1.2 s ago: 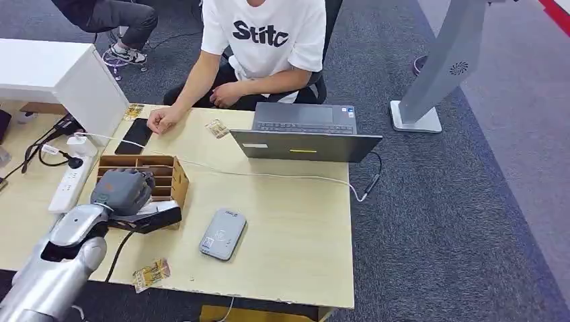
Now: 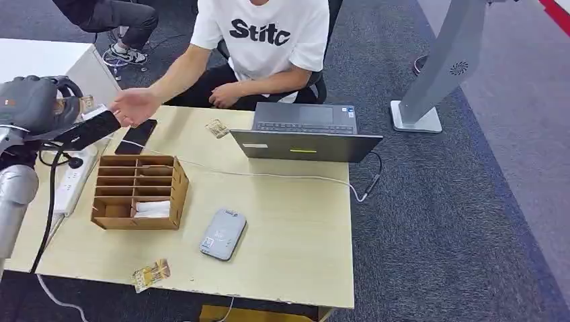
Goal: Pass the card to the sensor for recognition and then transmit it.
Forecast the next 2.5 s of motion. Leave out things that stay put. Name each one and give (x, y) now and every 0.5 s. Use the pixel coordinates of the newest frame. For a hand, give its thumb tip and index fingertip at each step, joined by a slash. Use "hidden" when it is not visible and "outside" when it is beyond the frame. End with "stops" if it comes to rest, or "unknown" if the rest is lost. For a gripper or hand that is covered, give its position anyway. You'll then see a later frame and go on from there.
small printed card: (75, 105) (61, 83) (77, 77) (145, 129) (151, 123) (151, 101)
wooden desk organizer: (140, 192) (140, 192) (140, 192) (143, 188) (151, 177) (157, 171)
robot hand: (71, 106)/(78, 97) (60, 87)/(61, 63) (75, 87)/(61, 26) (100, 113)/(59, 36) (94, 176)/(42, 173) (64, 228)/(18, 311)
human hand on the left: (110, 105)/(110, 120) (68, 81)/(62, 105) (59, 82)/(64, 88) (139, 137)/(133, 143) (151, 127)/(145, 134) (148, 103)/(145, 112)

